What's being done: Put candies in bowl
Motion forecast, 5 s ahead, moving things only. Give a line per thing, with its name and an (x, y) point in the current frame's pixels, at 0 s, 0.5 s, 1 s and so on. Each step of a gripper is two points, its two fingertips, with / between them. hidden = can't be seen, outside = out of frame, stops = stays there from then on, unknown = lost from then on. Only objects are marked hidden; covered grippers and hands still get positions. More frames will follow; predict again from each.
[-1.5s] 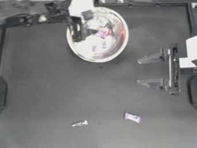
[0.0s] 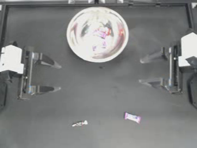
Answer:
purple and white wrapped candy: (133, 118) (133, 118) (133, 118) (133, 118) (133, 118) (133, 118) (133, 117) (133, 116) hidden hidden (105, 32)
right gripper: (140, 61)/(139, 81) (142, 77)/(141, 96) (144, 92)/(142, 111) (141, 99)/(138, 119) (136, 104)/(133, 123) (132, 109)/(128, 127) (132, 111)/(128, 125) (131, 113)/(130, 118) (129, 108)/(128, 112) (120, 76)/(118, 80) (110, 44)/(109, 48)

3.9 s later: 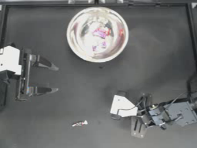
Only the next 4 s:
purple and white wrapped candy: hidden hidden hidden (103, 28) (99, 28) (90, 36) stops
left gripper: (58, 69)/(58, 89) (59, 69)/(59, 89) (59, 68)/(59, 89) (59, 68)/(60, 88) (60, 68)/(60, 88) (61, 70)/(61, 89) (63, 73)/(62, 92) (67, 82)/(66, 101) (72, 93)/(70, 112)
right gripper: (131, 113)/(130, 117) (121, 81)/(120, 85) (112, 49)/(110, 53) (104, 27)/(103, 31) (100, 24)/(98, 29) (103, 23)/(95, 40) (111, 43)/(105, 61) (120, 57)/(117, 77) (127, 60)/(126, 81)

